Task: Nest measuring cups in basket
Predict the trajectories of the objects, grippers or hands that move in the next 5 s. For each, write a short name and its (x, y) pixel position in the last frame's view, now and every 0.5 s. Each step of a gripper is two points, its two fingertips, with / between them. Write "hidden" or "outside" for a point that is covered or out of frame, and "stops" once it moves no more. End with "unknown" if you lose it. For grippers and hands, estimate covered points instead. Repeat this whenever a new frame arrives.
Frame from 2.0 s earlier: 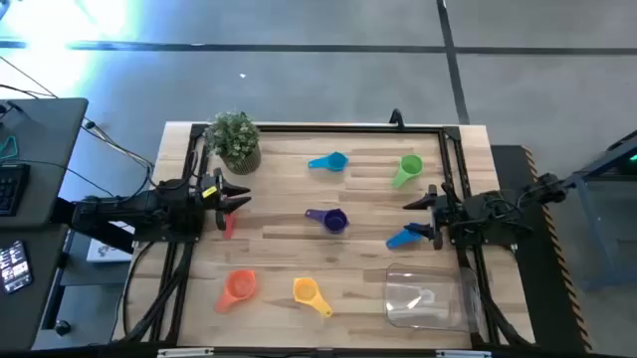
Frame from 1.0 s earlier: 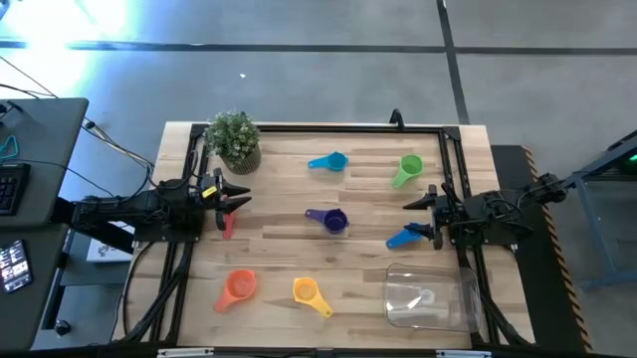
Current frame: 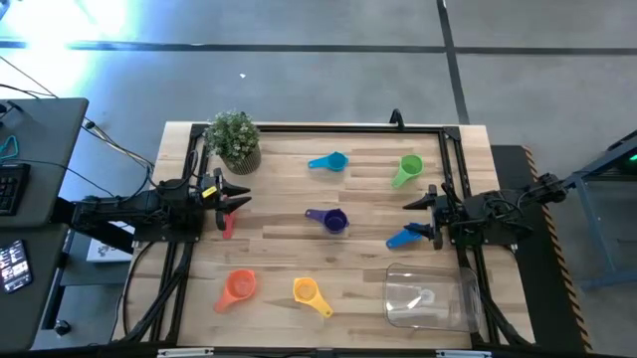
robot's left gripper: (251, 191)/(252, 198) (251, 191)/(252, 198) (251, 190)/(251, 197) (251, 191)/(251, 196) (248, 184)/(246, 187) (236, 173)/(233, 176) (218, 150)/(215, 153) (234, 145)/(233, 150) (243, 155)/(243, 160) (252, 155)/(253, 161) (271, 160)/(272, 166)
robot's right gripper: (403, 226)/(402, 209) (403, 226)/(402, 209) (403, 226)/(402, 209) (403, 226)/(402, 209) (403, 226)/(402, 209) (402, 223)/(402, 205) (402, 219)/(402, 203) (423, 196)/(416, 183) (424, 194)/(418, 181) stops

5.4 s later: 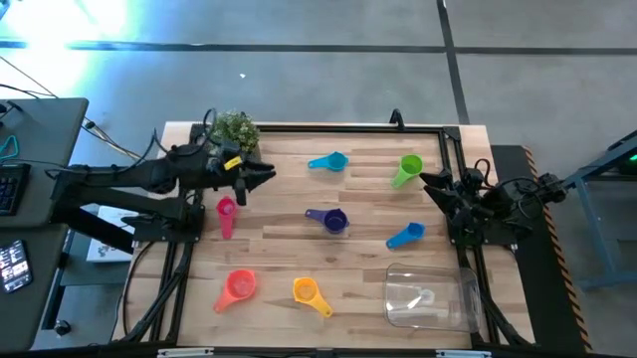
orange measuring cup: (237, 288) (237, 288) (237, 288) (237, 288) (237, 288) (237, 288) (240, 284) (257, 259) (273, 235) (281, 223) (279, 227)
robot's left gripper: (274, 169)/(276, 175) (250, 215)/(252, 220) (240, 244)/(241, 251) (237, 259)/(238, 267) (241, 264)/(242, 271) (242, 264)/(243, 272) (244, 269)/(244, 270) (261, 253)/(261, 253) (279, 222)/(279, 222) (269, 208)/(269, 208) (267, 217)/(268, 217)

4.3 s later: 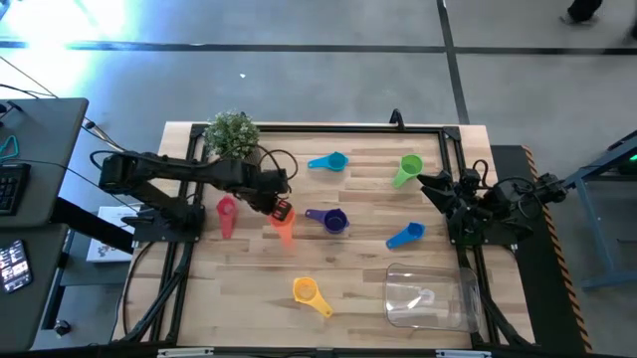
orange measuring cup: (283, 221) (280, 225) (277, 230) stops
robot's left gripper: (271, 209)/(271, 209) (267, 215)/(268, 215) (267, 218)/(267, 218) (268, 219)/(271, 221) (268, 215)/(272, 218) (267, 202)/(271, 205) (259, 190)/(262, 193) (255, 187)/(257, 191) stops
robot's right gripper: (420, 187)/(416, 177) (420, 185)/(417, 175) (420, 185)/(417, 175) (420, 185)/(416, 175) (427, 178)/(422, 169) (432, 166)/(429, 157) (413, 156)/(421, 152) (413, 185)/(430, 190) (419, 177)/(435, 185) (420, 168)/(431, 176) (416, 171)/(427, 178)

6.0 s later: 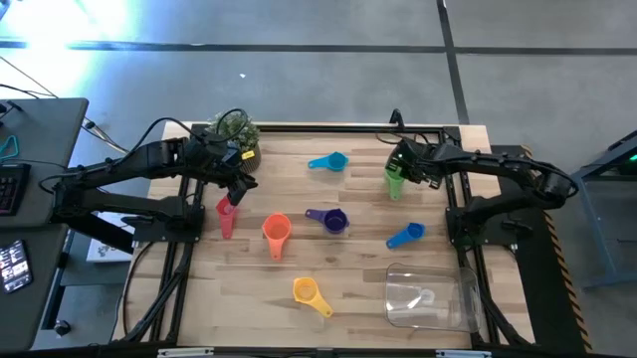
green measuring cup: (395, 177) (370, 170) (347, 181) (329, 186) (318, 184) (306, 181) (287, 185) (276, 199) (277, 213) (278, 228) (278, 229)
robot's left gripper: (255, 180)/(257, 184) (254, 181)/(256, 185) (248, 183)/(250, 187) (249, 193)/(251, 196) (246, 186)/(249, 190) (245, 185)/(247, 190) (242, 181)/(245, 186) (239, 181)/(241, 186) stops
robot's right gripper: (403, 174)/(403, 174) (377, 166)/(377, 166) (351, 176)/(352, 176) (336, 177)/(336, 177) (327, 178)/(327, 178) (317, 169)/(317, 169) (299, 172)/(299, 172) (284, 201)/(284, 201) (285, 220)/(285, 220) stops

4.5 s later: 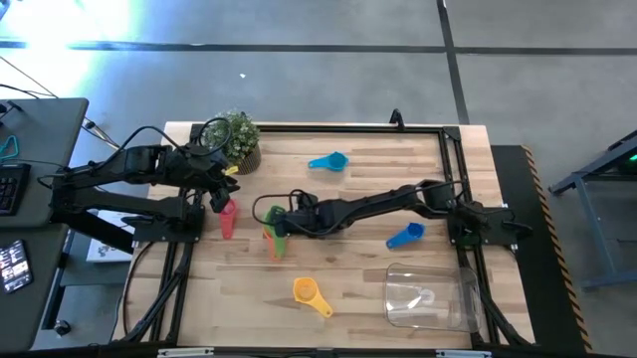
robot's right gripper: (287, 223)/(287, 223) (288, 224)/(288, 224) (287, 223)/(290, 223) (285, 222)/(291, 223) (279, 240)/(285, 241) (298, 220)/(305, 219) (326, 203)/(331, 199) (332, 203)/(334, 197) (345, 216)/(345, 210) (353, 216)/(354, 210) (360, 208)/(363, 203)

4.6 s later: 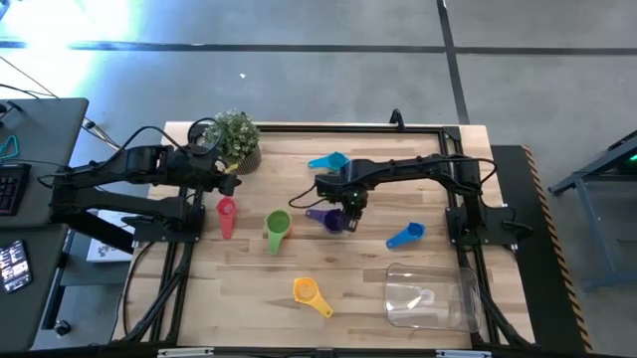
purple measuring cup: (330, 220) (330, 220) (330, 220) (330, 220) (330, 220) (330, 221) (326, 222) (303, 204) (291, 174) (295, 183) (299, 192)
robot's right gripper: (354, 215)/(356, 209) (364, 205)/(367, 200) (360, 193)/(364, 189) (345, 203)/(351, 198) (341, 215)/(347, 209) (343, 217)/(346, 214) (341, 216)/(341, 216) (312, 190)/(312, 190) (296, 156)/(296, 156) (284, 176)/(284, 176) (294, 193)/(294, 193)

